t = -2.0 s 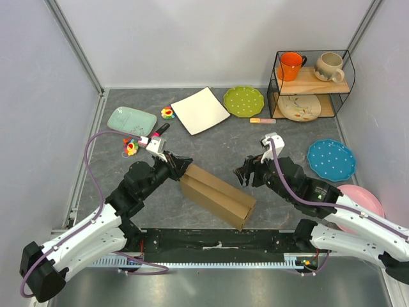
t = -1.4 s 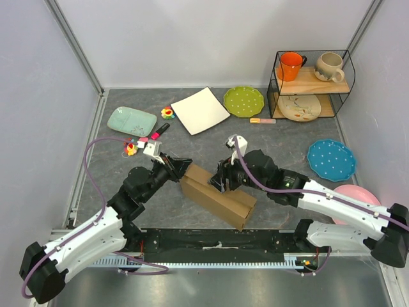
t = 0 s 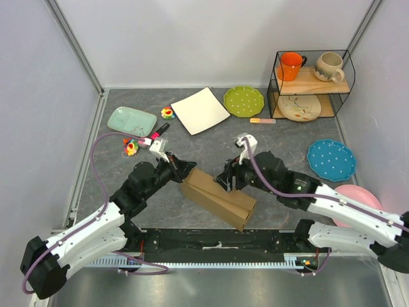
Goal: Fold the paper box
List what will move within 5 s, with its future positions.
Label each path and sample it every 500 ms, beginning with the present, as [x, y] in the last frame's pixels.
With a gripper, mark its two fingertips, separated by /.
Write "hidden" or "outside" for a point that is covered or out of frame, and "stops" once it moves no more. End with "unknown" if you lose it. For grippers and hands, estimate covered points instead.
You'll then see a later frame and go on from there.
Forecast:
brown cardboard box: [218, 199] [218, 199] [218, 199] [217, 199] [216, 199] [219, 194] [219, 190] [218, 184] [219, 180] stops
robot's left gripper: [195, 163]/[195, 163] [197, 161]/[197, 161] [197, 160]/[197, 160] [197, 160]/[197, 160] [197, 160]/[197, 160] [197, 160]/[197, 160] [194, 163]/[194, 163] [185, 161]/[190, 161] [170, 156]/[184, 156] [173, 166]/[185, 166] [181, 173]/[188, 174]
robot's right gripper: [214, 178]/[226, 170] [231, 194]/[234, 191] [232, 187]/[237, 182] [232, 209]/[234, 204] [229, 215]/[231, 209] [238, 194]/[249, 183] [246, 186]/[263, 182] [248, 188]/[264, 183] [251, 174]/[270, 172] [244, 167]/[264, 166] [246, 170]/[256, 169]

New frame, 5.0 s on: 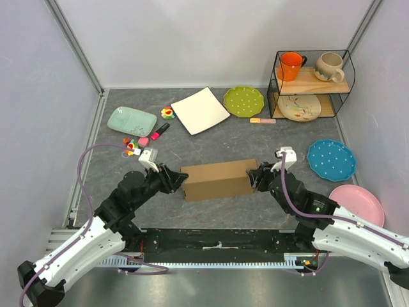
brown cardboard box: [219, 180] [220, 182] [219, 180] [219, 180] [217, 184] [217, 193] [217, 175] [217, 159] [216, 183] [212, 207] [212, 211]
robot's left gripper: [182, 174]/[187, 175] [182, 176]/[185, 177] [182, 174]/[184, 175] [181, 171]/[184, 172] [177, 171]/[184, 176] [178, 178]/[184, 181] [186, 138]/[192, 141] [181, 166]/[189, 168] [175, 177]/[184, 179] [166, 176]/[177, 177] [174, 192]/[188, 191]
robot's right gripper: [248, 171]/[257, 170] [253, 176]/[257, 175] [248, 176]/[256, 176] [247, 180]/[254, 178] [242, 195]/[254, 187] [242, 194]/[254, 187] [238, 175]/[255, 167] [241, 180]/[257, 172] [242, 192]/[256, 183] [247, 185]/[261, 176] [238, 195]/[256, 192]

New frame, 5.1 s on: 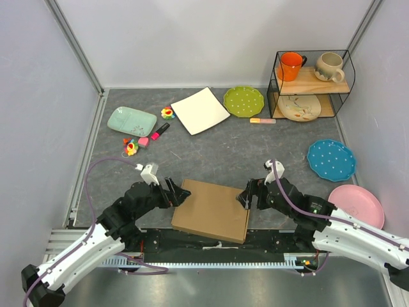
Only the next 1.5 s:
brown cardboard box: [212, 211] [214, 207] [220, 181] [219, 173]
robot's left gripper: [174, 193]/[189, 192] [183, 196]/[189, 196] [187, 171]/[192, 170] [169, 153]/[185, 148]
robot's right gripper: [237, 197]/[255, 194] [236, 201]/[251, 201] [240, 164]/[253, 167] [250, 144]/[269, 148]

